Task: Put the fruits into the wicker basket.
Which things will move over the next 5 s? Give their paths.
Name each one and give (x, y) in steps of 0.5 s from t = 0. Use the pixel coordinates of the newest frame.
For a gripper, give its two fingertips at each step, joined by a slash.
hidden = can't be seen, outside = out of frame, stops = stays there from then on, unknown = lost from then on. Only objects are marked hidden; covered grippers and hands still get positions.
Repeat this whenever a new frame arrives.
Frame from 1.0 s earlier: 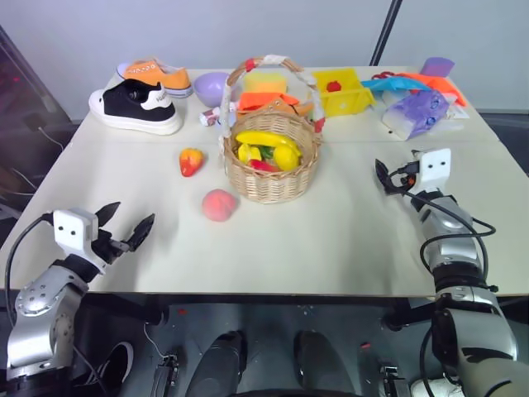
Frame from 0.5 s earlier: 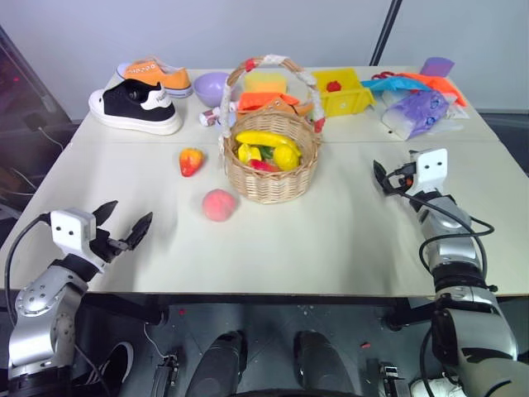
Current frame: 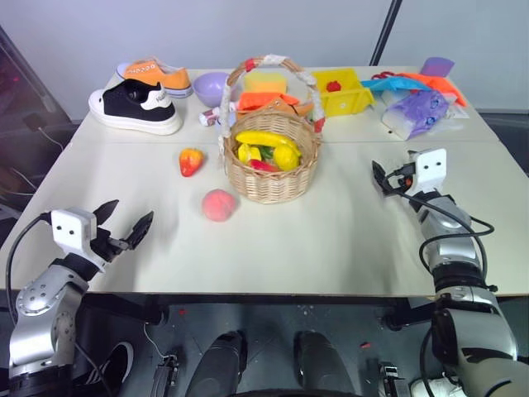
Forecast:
pink peach: (218, 205) (218, 205) (218, 205) (223, 204) (225, 203) (225, 203) (236, 165) (247, 117) (260, 122) (273, 127) (283, 131)
left gripper: (119, 199)/(154, 211) (122, 197)/(156, 208) (143, 178)/(176, 190) (165, 184)/(195, 197) (193, 181)/(222, 195) (215, 189)/(242, 203) (224, 151)/(254, 163) (234, 101)/(268, 109) (192, 138)/(226, 145) (150, 175)/(183, 181) (114, 199)/(149, 204)
right gripper: (372, 160)/(408, 151) (370, 160)/(406, 151) (349, 207)/(373, 182) (356, 216)/(380, 188) (342, 236)/(358, 201) (317, 241)/(327, 202) (317, 222)/(331, 185) (317, 198)/(336, 163) (313, 194)/(333, 160) (309, 191)/(329, 157) (307, 189)/(326, 156)

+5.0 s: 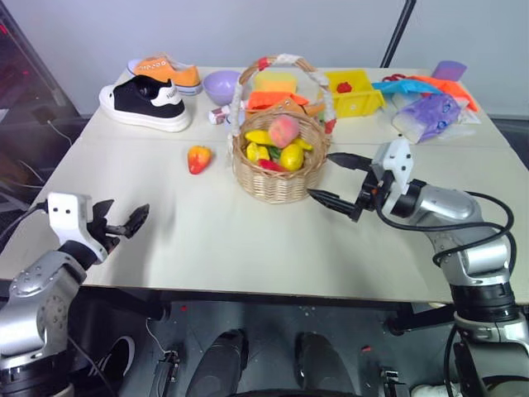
pink peach: (283, 131) (277, 130) (277, 130) (277, 130) (277, 130) (274, 130) (274, 131) (274, 131) (279, 131) (392, 112) (458, 145)
red and yellow fruit: (198, 160) (193, 160) (193, 160) (194, 157) (220, 141) (286, 141) (293, 162) (293, 162) (288, 161) (395, 146) (459, 176)
wicker basket: (280, 144) (274, 144) (274, 144) (274, 144) (274, 144) (272, 144) (272, 144) (272, 144) (274, 136) (384, 115) (446, 148)
left gripper: (114, 199)/(149, 204) (156, 143)/(185, 150) (182, 152)/(210, 159) (183, 154)/(204, 159) (214, 135)/(232, 150) (272, 112)/(303, 127) (207, 140)/(235, 164) (150, 189)/(182, 211) (149, 193)/(180, 215) (186, 203)/(206, 230) (212, 198)/(227, 228)
right gripper: (307, 189)/(326, 156) (285, 194)/(303, 156) (283, 189)/(303, 153) (288, 185)/(309, 149) (310, 173)/(335, 144) (310, 173)/(336, 144) (318, 136)/(352, 116) (298, 128)/(331, 114) (312, 117)/(324, 115) (439, 104)/(453, 104) (505, 142)/(517, 143)

